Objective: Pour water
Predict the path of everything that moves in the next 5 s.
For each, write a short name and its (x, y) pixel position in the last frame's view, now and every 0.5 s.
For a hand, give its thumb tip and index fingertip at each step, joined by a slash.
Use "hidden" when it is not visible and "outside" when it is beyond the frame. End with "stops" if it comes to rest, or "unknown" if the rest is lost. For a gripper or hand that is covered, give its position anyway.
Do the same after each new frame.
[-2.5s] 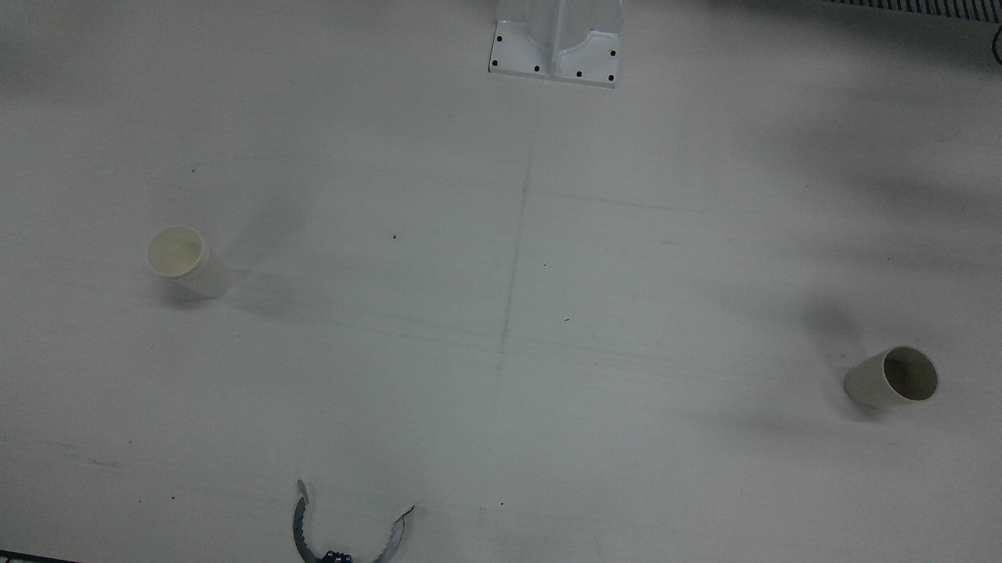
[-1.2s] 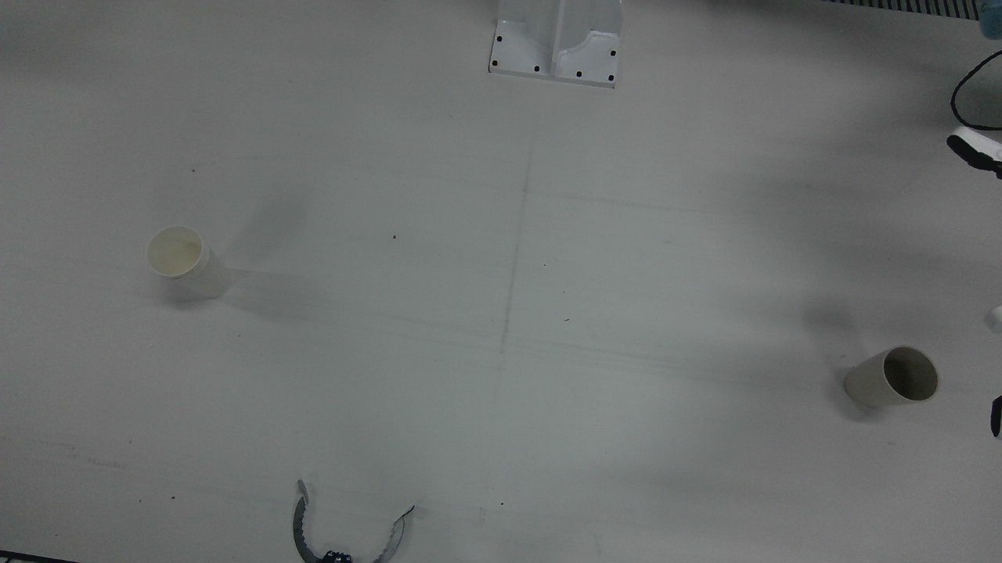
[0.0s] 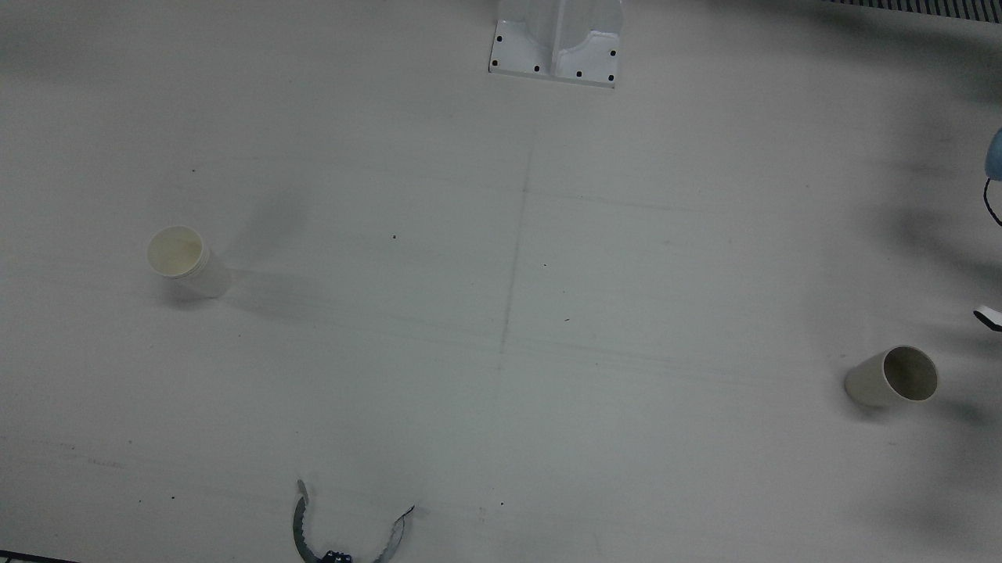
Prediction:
beige paper cup: (892, 378) (892, 378) (892, 378) (892, 378) (892, 378) (892, 378) (892, 378) (892, 378) (898, 373) (917, 355) (937, 337)
right robot hand: (975, 311)/(1000, 433) (961, 325)/(1000, 443) (946, 330)/(993, 446) (933, 323)/(970, 440) (920, 316)/(948, 434) (908, 308)/(924, 429) (892, 316)/(903, 418) (876, 328)/(882, 405) (869, 333)/(871, 391) (884, 322)/(883, 372) (900, 311)/(895, 354)

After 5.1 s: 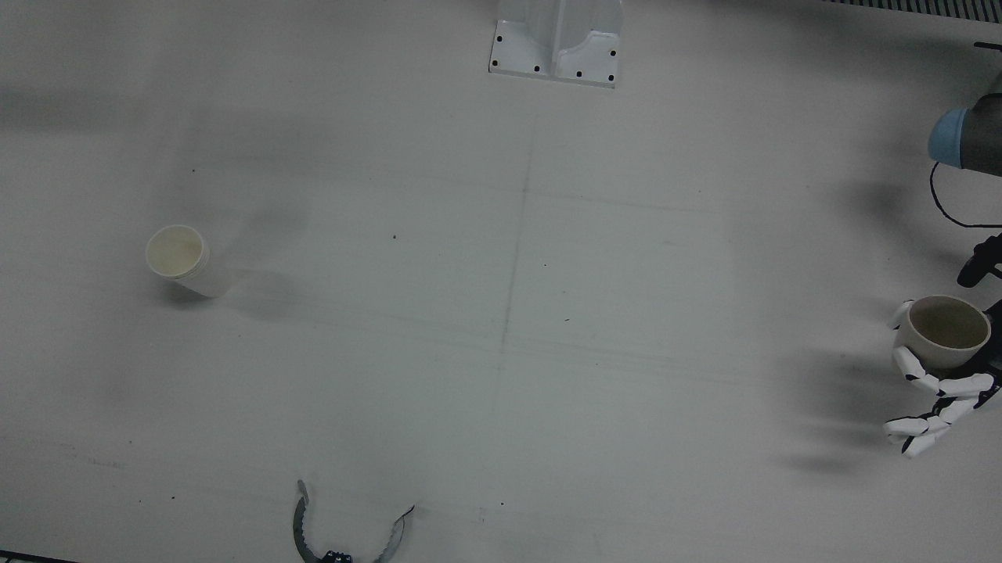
beige paper cup: (941, 333) (949, 330) (958, 327) (967, 324) (985, 327) stops
left robot hand: outside outside outside (11, 184)/(0, 285) (13, 183)/(0, 285) (15, 184)/(0, 286) (17, 186)/(0, 287) (24, 191)/(0, 293) (70, 202)/(17, 308) (130, 215)/(39, 324) (181, 223)/(66, 333)
right robot hand: (903, 308)/(897, 350) (915, 297)/(906, 348) (927, 287)/(915, 345) (939, 275)/(925, 343) (961, 251)/(951, 349) (958, 271)/(952, 349) (955, 290)/(954, 349) (950, 285)/(956, 349) (948, 285)/(956, 348) (948, 291)/(955, 348) (947, 295)/(955, 347)

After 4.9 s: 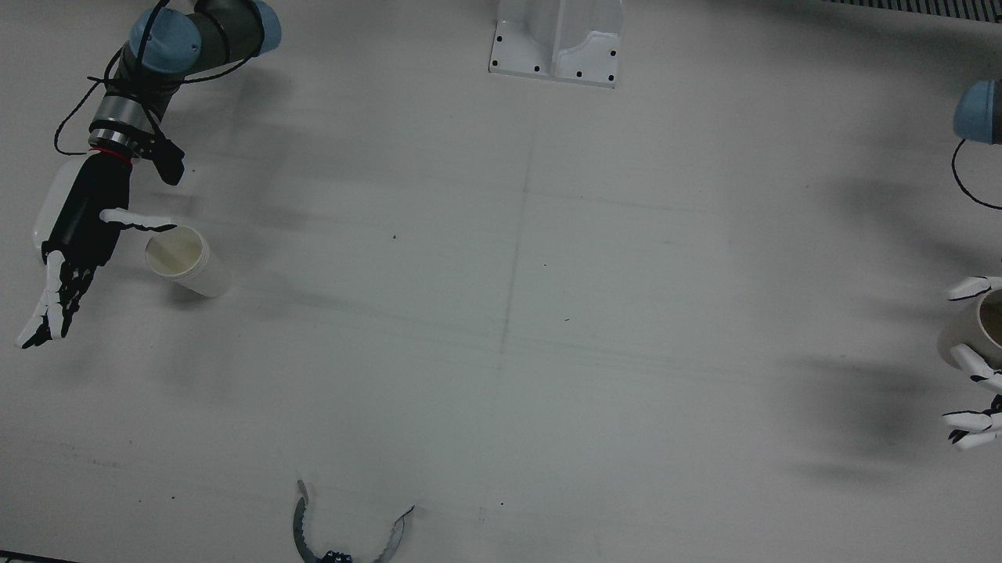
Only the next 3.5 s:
left robot hand: (175, 225)/(56, 336) (199, 218)/(96, 324) (223, 210)/(135, 312) (234, 210)/(155, 309) (231, 218)/(154, 313) (228, 226)/(154, 317) (234, 233)/(179, 305) (241, 236)/(207, 289)

